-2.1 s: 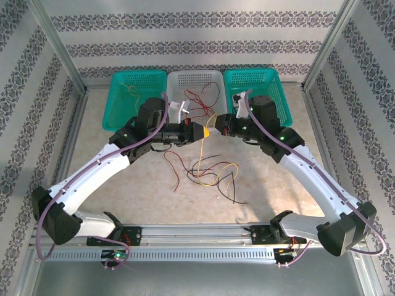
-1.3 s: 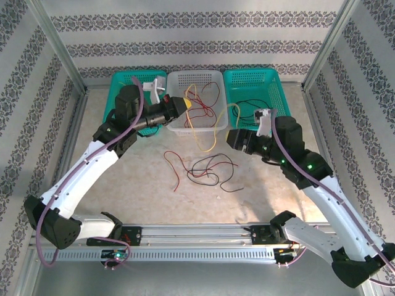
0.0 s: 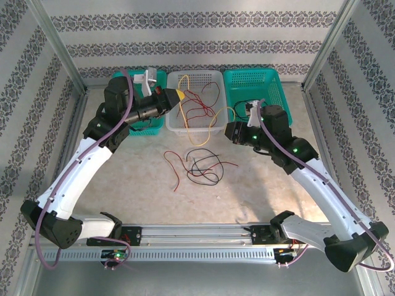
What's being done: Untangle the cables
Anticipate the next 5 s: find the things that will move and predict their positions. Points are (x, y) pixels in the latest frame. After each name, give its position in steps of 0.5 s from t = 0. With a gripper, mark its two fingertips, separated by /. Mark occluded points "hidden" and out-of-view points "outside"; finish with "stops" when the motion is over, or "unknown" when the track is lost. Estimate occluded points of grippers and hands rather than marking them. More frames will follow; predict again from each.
yellow cable: (203, 114) (175, 99) (139, 84) (132, 95) (129, 87) (124, 88) (130, 101) (139, 107) (137, 104) (136, 109) (135, 107)
robot's left gripper: (183, 95)/(183, 95) (126, 73)/(126, 73) (110, 66)/(110, 66) (105, 82)/(105, 82) (92, 70)/(92, 70) (87, 67)/(87, 67) (125, 83)/(125, 83) (129, 100)/(147, 96) (126, 89)/(146, 85) (129, 92)/(148, 87) (154, 142)/(167, 140)
robot's right gripper: (225, 128)/(228, 129) (230, 133)/(231, 134) (228, 144)/(236, 145) (232, 147)/(240, 148) (228, 143)/(236, 144) (227, 139)/(235, 141) (227, 139)/(235, 141) (232, 141)/(240, 142) (227, 143)/(235, 144) (221, 151)/(229, 152) (217, 168)/(225, 169)

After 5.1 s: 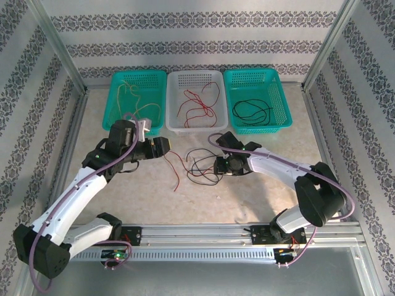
black cable: (206, 165) (208, 157) (210, 148) (212, 134) (214, 119) (239, 84) (251, 94) (254, 112) stops
robot's left gripper: (157, 146)/(169, 144) (170, 147)/(181, 146) (183, 143)/(196, 143) (201, 137)/(213, 141) (198, 139)/(211, 143) (186, 134)/(205, 140) (179, 134)/(198, 139) (173, 137)/(186, 137) (184, 165)/(192, 166) (191, 169)/(196, 170) (193, 168)/(194, 168)
robot's right gripper: (218, 171)/(225, 171) (221, 170)/(221, 170) (225, 156)/(225, 156) (231, 132)/(232, 132) (233, 125)/(233, 125) (256, 92)/(256, 92) (271, 82)/(273, 84) (268, 90)/(274, 95) (241, 148)/(249, 150) (245, 155)/(253, 158) (245, 154)/(253, 156)

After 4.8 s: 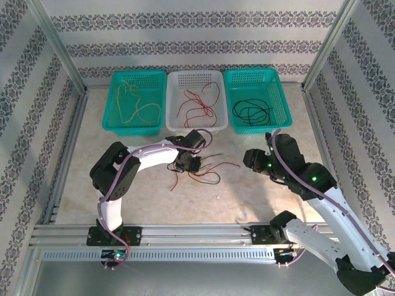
black cable: (204, 170) (207, 157) (219, 141) (221, 142) (220, 142) (218, 144) (224, 140) (230, 125) (226, 122) (221, 121) (215, 120)
robot's left gripper: (193, 169)/(195, 170) (196, 149)/(196, 149) (206, 129)/(206, 129) (209, 126)/(209, 126) (208, 126)/(208, 126) (207, 130)/(207, 130) (213, 127)/(214, 128) (182, 125)/(195, 128) (184, 142)/(195, 140) (192, 145)/(203, 143) (195, 143)/(205, 140)
robot's right gripper: (246, 156)/(254, 159) (242, 149)/(250, 151) (222, 136)/(233, 138) (222, 113)/(233, 117) (216, 106)/(222, 109) (211, 107)/(212, 107) (202, 106)/(203, 106) (222, 91)/(222, 91) (222, 87)/(222, 87) (207, 87)/(208, 87) (205, 88)/(205, 89)

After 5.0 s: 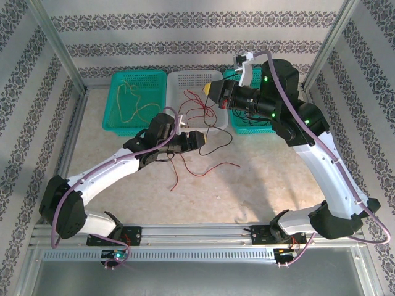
black cable: (215, 120) (210, 120) (203, 116) (239, 110) (262, 80) (259, 94) (254, 103) stops
red cable: (196, 168) (196, 168) (196, 168) (196, 168) (196, 168) (196, 168) (196, 168) (193, 161) (188, 143) (184, 129) (184, 123)
robot's left gripper: (195, 143)/(205, 140) (196, 142)/(200, 140) (178, 137)/(178, 137) (167, 136)/(171, 128) (158, 146)/(167, 140) (156, 154)/(167, 148) (163, 159)/(172, 154) (172, 157)/(172, 157) (174, 137)/(174, 137) (174, 114)/(174, 114) (180, 110)/(180, 110)
robot's right gripper: (205, 88)/(205, 89) (202, 88)/(202, 88) (206, 85)/(206, 85) (234, 64)/(235, 64) (273, 31)/(273, 31) (261, 53)/(269, 61) (247, 83)/(258, 89) (244, 141)/(255, 146) (222, 144)/(234, 146) (198, 143)/(212, 143) (186, 137)/(200, 136)

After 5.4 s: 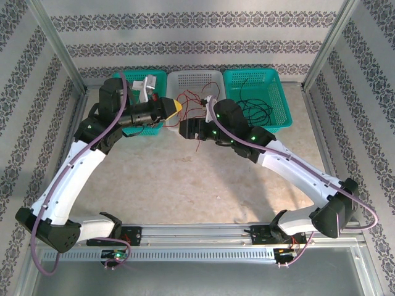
red cable: (184, 117) (186, 118) (188, 118) (189, 118) (185, 121) (182, 121) (182, 117) (188, 105) (186, 94) (189, 101) (192, 106)
robot's left gripper: (181, 107)/(181, 107) (179, 102)/(179, 102) (176, 102)/(176, 102) (175, 110)/(175, 110) (174, 111)/(174, 111) (175, 108)/(175, 108) (174, 100)/(174, 100) (176, 111)/(176, 111) (184, 105)/(184, 105) (187, 75)/(187, 75) (188, 102)/(195, 97)
robot's right gripper: (180, 126)/(194, 126) (180, 123)/(193, 123) (192, 120)/(203, 121) (192, 117)/(204, 117) (181, 119)/(194, 119) (178, 116)/(190, 116) (179, 114)/(187, 115) (198, 85)/(198, 85) (194, 64)/(199, 66) (234, 90)/(247, 94) (264, 136)/(278, 139)

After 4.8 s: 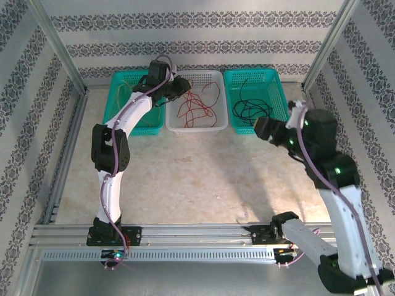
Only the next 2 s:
red cable: (190, 105) (194, 107) (195, 108) stops
robot's left gripper: (188, 89)/(190, 88) (179, 96)/(196, 90) (114, 122)/(140, 120) (99, 155)/(121, 149) (111, 142)/(133, 140)
robot's right gripper: (257, 120)/(271, 124) (261, 137)/(278, 141) (262, 130)/(286, 136) (270, 152)/(293, 158) (259, 138)/(280, 141)

